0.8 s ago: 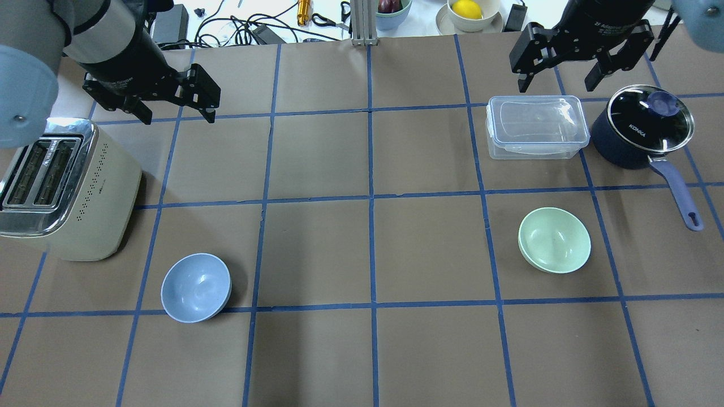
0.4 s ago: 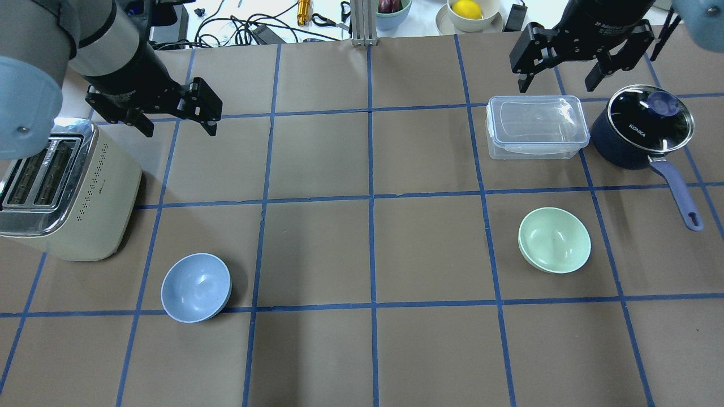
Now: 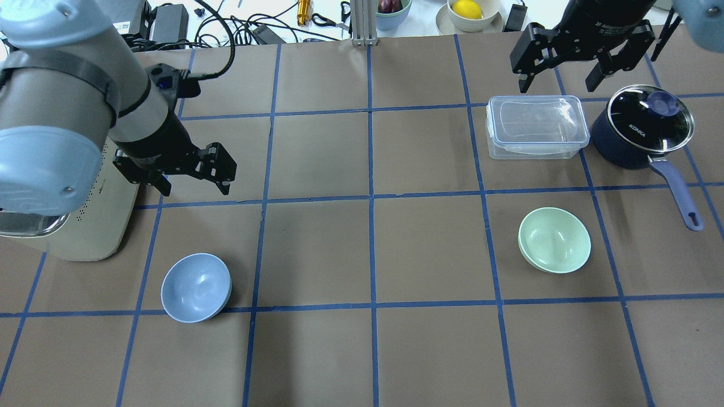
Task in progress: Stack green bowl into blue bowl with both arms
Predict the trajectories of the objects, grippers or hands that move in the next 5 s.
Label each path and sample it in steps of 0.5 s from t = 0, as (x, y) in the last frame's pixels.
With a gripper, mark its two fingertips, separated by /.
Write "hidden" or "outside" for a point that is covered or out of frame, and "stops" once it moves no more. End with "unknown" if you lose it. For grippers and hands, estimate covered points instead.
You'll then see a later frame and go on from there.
blue bowl: (196, 288) (196, 288) (207, 271) (221, 251) (246, 230) (296, 207) (345, 184) (360, 176) stops
robot's left gripper: (172, 193)/(226, 191) (205, 254)/(250, 252) (204, 283)/(243, 282) (235, 268)/(238, 268) (285, 206)/(288, 206) (349, 160)/(352, 159) (377, 161)/(379, 160) (360, 141)/(375, 135) (265, 118)/(312, 111) (164, 117)/(219, 118) (140, 122)/(196, 123)
robot's right gripper: (524, 88)/(585, 87) (523, 88)/(585, 87) (524, 88)/(586, 87) (524, 88)/(586, 88) (524, 89)/(586, 88) (525, 89)/(586, 88) (525, 89)/(586, 89) (528, 90)/(590, 89) (569, 110)/(631, 103) (602, 179)/(656, 176) (572, 228)/(615, 230)

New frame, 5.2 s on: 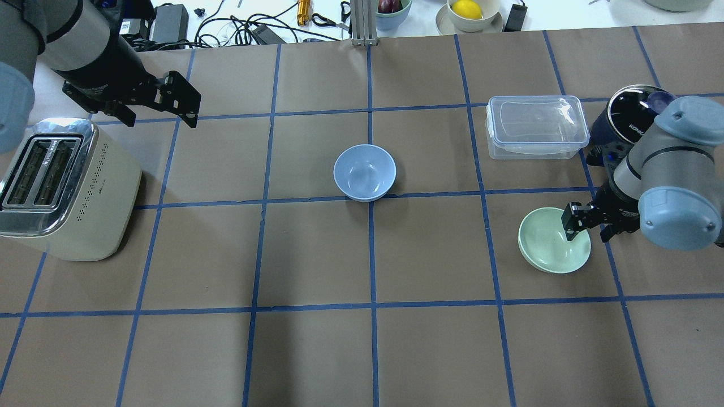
green bowl: (554, 240) (548, 233) (523, 187) (423, 141) (367, 145) (362, 164) stops
robot's right gripper: (569, 235)/(604, 237) (580, 242)/(583, 242) (552, 194)/(554, 194) (451, 146)/(453, 147) (393, 153)/(395, 153) (393, 170)/(395, 170) (389, 156)/(409, 160) (437, 92)/(488, 99) (519, 86)/(580, 87) (524, 88)/(584, 88) (525, 87)/(586, 86)

